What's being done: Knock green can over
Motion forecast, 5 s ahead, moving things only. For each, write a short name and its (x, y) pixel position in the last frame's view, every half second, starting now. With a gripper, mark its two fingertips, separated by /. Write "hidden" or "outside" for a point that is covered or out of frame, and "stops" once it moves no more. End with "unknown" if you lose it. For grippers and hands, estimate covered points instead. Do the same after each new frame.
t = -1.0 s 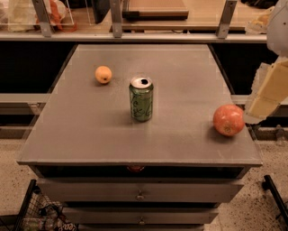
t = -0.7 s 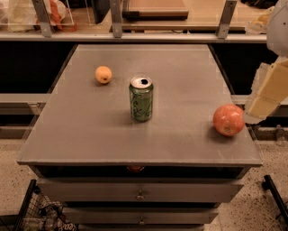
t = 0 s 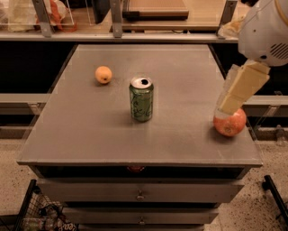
green soda can: (141, 99) (141, 99) (141, 99) (141, 99) (141, 99) (141, 99) (141, 99) (141, 99) (141, 99) (143, 91) (147, 78)
robot gripper with beige fingers: (219, 114)/(219, 32) (185, 118)/(185, 47) (157, 126)/(160, 64) (148, 126)/(156, 71) (144, 123)/(159, 74) (140, 119)/(157, 72) (136, 119)/(154, 71) (134, 115)/(151, 74) (133, 103)/(145, 79) (135, 96)/(146, 72) (140, 85)/(148, 58)

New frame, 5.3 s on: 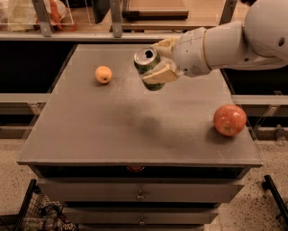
green soda can: (150, 69) (141, 75) (133, 80) (124, 94) (115, 108) (111, 114) (108, 120) (106, 122) (104, 124) (103, 126) (101, 126)
robot gripper with beige fingers: (142, 78)/(149, 49) (139, 88)/(134, 59) (136, 98)/(118, 69) (133, 110)/(108, 86) (128, 122)/(99, 103) (124, 129)/(95, 111) (120, 136)/(91, 119) (118, 137)/(89, 120) (117, 139)/(86, 120) (131, 143)/(68, 113) (137, 141)/(63, 106)

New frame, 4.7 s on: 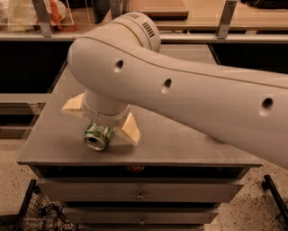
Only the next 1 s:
robot gripper with beige fingers: (136, 144)/(62, 111) (139, 138)/(67, 102) (144, 129)/(77, 89)

